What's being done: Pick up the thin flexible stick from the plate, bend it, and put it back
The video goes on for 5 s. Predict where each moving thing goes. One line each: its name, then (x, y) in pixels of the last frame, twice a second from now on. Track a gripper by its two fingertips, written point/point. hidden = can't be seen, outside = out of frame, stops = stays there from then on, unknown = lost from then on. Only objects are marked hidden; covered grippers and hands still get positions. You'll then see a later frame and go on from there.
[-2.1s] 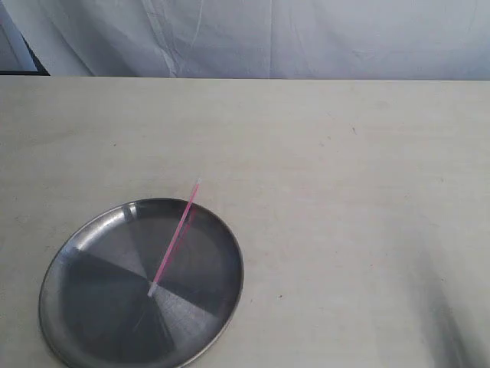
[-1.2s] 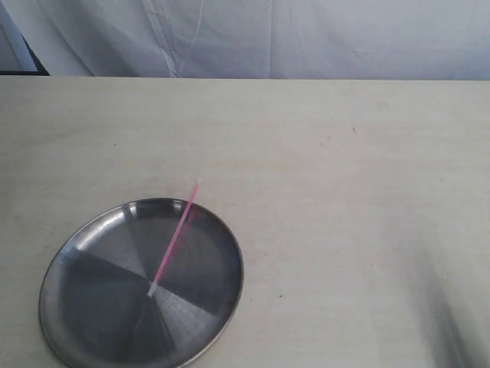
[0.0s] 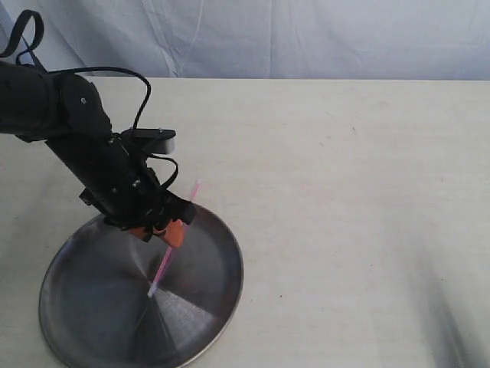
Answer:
thin pink glow stick: (175, 238) (175, 238) (175, 238) (173, 233) (172, 229) (189, 189) (223, 195) (231, 178) (232, 178) stops
robot's left gripper: (152, 238)/(182, 244) (155, 253)/(185, 261) (155, 260)/(179, 266) (161, 269)/(164, 270) (160, 255)/(163, 256) (175, 219)/(178, 221) (208, 232)/(211, 234) (218, 221)/(221, 223) stops
robot's right gripper: outside outside outside outside outside outside outside (343, 91)/(357, 117) (261, 102)/(286, 120) (235, 107)/(259, 122) (248, 112)/(251, 113)

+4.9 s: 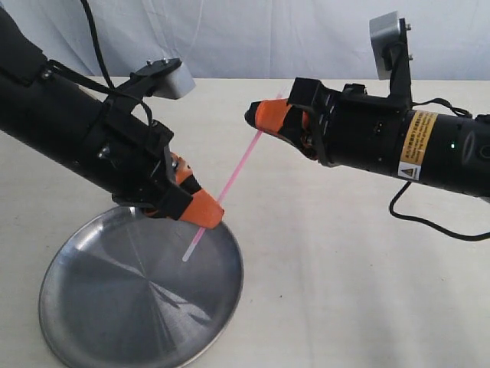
thin pink glow stick: (234, 176) (234, 170) (235, 167) (243, 168) (256, 166) (263, 155) (271, 143) (274, 134) (268, 138) (263, 188) (251, 253)
robot's left gripper: (219, 222)/(221, 224) (210, 216)/(231, 231) (217, 225)/(220, 227) (231, 224)/(233, 227) (250, 215)/(251, 219) (273, 192)/(274, 196) (281, 162)/(283, 165) (269, 124)/(271, 126) (267, 122)/(269, 124) (258, 124)/(259, 125) (247, 135)/(247, 135)
robot's right gripper: (248, 112)/(251, 114) (247, 108)/(249, 109) (240, 100)/(242, 102) (250, 114)/(252, 115) (257, 122)/(260, 124) (258, 122)/(260, 123) (258, 129)/(260, 130) (254, 154)/(256, 154) (244, 163)/(246, 164) (230, 197)/(232, 196) (226, 209)/(228, 208)

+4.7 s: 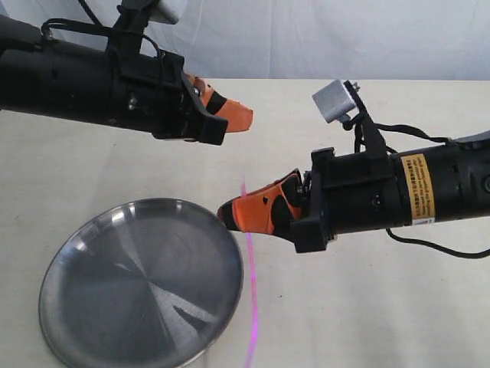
thin pink glow stick: (253, 282) (248, 227) (243, 171) (239, 152) (240, 156) (248, 173) (248, 156) (249, 154) (256, 153) (257, 143) (258, 144)
robot's left gripper: (254, 122)/(254, 122) (235, 160)/(235, 160) (223, 168)/(248, 183) (234, 191)/(244, 197) (239, 205)/(243, 208) (222, 189)/(249, 205) (231, 192)/(258, 207) (248, 209)/(249, 210) (276, 199)/(277, 200) (275, 170)/(276, 171) (279, 158)/(280, 160)
robot's right gripper: (222, 214)/(224, 212) (244, 174)/(247, 174) (247, 111)/(249, 112) (243, 87)/(246, 87) (244, 85)/(246, 86) (255, 115)/(257, 115) (267, 108)/(270, 108) (255, 88)/(258, 88) (259, 113)/(262, 113) (260, 132)/(262, 132) (252, 152)/(254, 152)

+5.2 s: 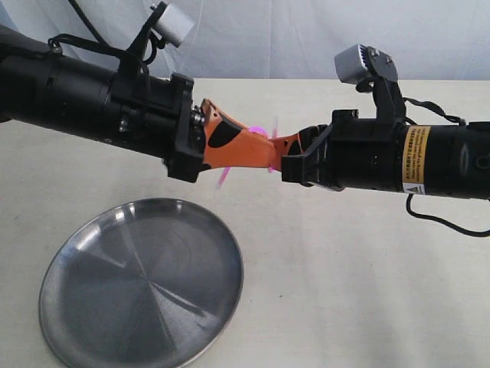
thin pink glow stick: (258, 144) (256, 147) (255, 151) (254, 153) (253, 153) (250, 157) (247, 161) (211, 280) (181, 272) (156, 267) (160, 275)
robot's left gripper: (277, 156)/(278, 157) (273, 149)/(274, 150) (270, 155)/(271, 156) (269, 155)/(271, 156) (269, 151)/(270, 151) (268, 150)/(269, 151) (262, 151)/(263, 152) (173, 115)/(206, 126) (91, 71)/(91, 71) (61, 63)/(61, 64) (60, 68)/(61, 68)
robot's right gripper: (252, 154)/(254, 153) (248, 161)/(250, 160) (245, 175)/(248, 174) (245, 175)/(247, 174) (245, 174)/(247, 173) (245, 174)/(248, 173) (252, 172)/(254, 171) (223, 213)/(225, 212) (173, 194)/(176, 193) (185, 224)/(188, 223) (178, 225)/(202, 219)

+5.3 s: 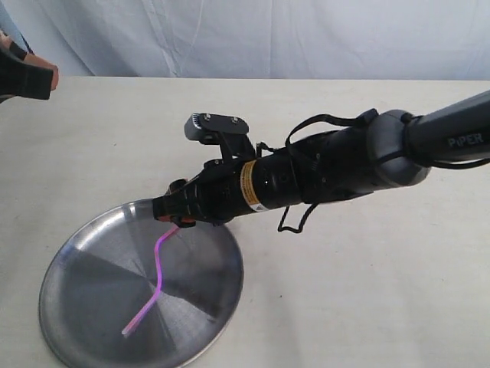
robot's left gripper: (54, 76)/(55, 76) outside outside outside outside outside outside outside outside outside outside
robot's right gripper: (161, 209)/(193, 203) (176, 162)/(176, 162) (217, 113)/(217, 113) outside outside outside outside stops

